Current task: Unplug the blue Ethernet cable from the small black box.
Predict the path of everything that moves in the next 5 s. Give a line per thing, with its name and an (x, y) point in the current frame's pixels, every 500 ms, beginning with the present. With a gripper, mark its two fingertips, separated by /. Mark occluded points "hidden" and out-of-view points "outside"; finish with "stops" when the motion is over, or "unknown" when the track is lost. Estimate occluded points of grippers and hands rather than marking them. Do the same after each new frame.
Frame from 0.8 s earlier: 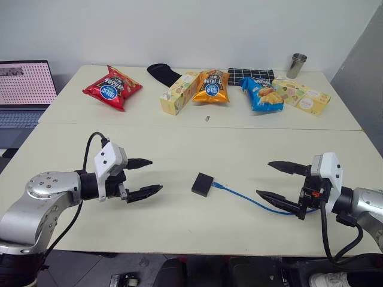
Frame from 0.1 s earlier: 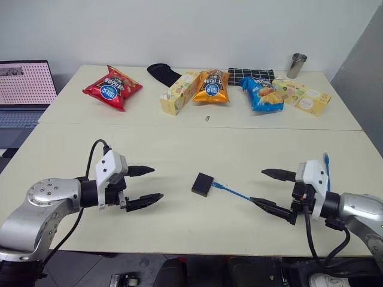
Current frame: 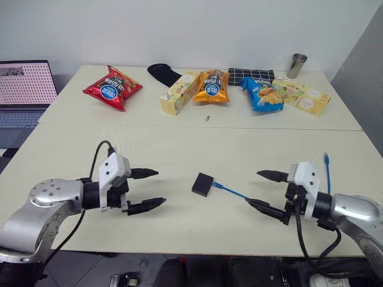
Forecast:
small black box: (202, 184) (202, 184) (202, 184) (195, 178) (187, 174) (184, 174) (186, 182) (188, 186) (189, 188) (188, 190) (184, 193)
blue Ethernet cable: (281, 197) (281, 197) (281, 197) (276, 186) (270, 177) (269, 176) (269, 183) (271, 187) (272, 188) (272, 189) (280, 189)
left gripper: (159, 173)/(166, 199) (177, 187)/(178, 217) (173, 183)/(177, 210) (179, 175)/(187, 193) (185, 171)/(192, 179) (186, 171)/(190, 176) (190, 179)/(191, 185) (192, 183)/(192, 190) (193, 185)/(193, 192) (192, 187)/(192, 194) (189, 190)/(188, 197)
right gripper: (257, 173)/(245, 199) (226, 176)/(213, 197) (219, 180)/(214, 189) (209, 173)/(209, 172) (202, 167)/(202, 163) (199, 169)/(199, 161) (209, 167)/(207, 180) (206, 173)/(203, 187) (202, 179)/(200, 189) (201, 182)/(200, 189) (214, 184)/(213, 189)

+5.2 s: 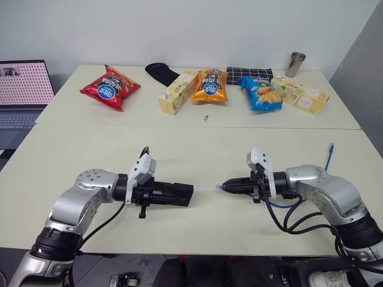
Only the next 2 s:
small black box: (182, 195) (182, 174) (167, 141) stops
blue Ethernet cable: (285, 188) (301, 167) stops
left gripper: (187, 192)/(186, 199) (185, 171)/(186, 176) (166, 139)/(171, 143) (156, 147)/(167, 155) (144, 152)/(158, 162)
right gripper: (223, 184)/(221, 188) (256, 132)/(259, 133) (224, 142)/(216, 159) (226, 144)/(216, 159) (232, 148)/(222, 162)

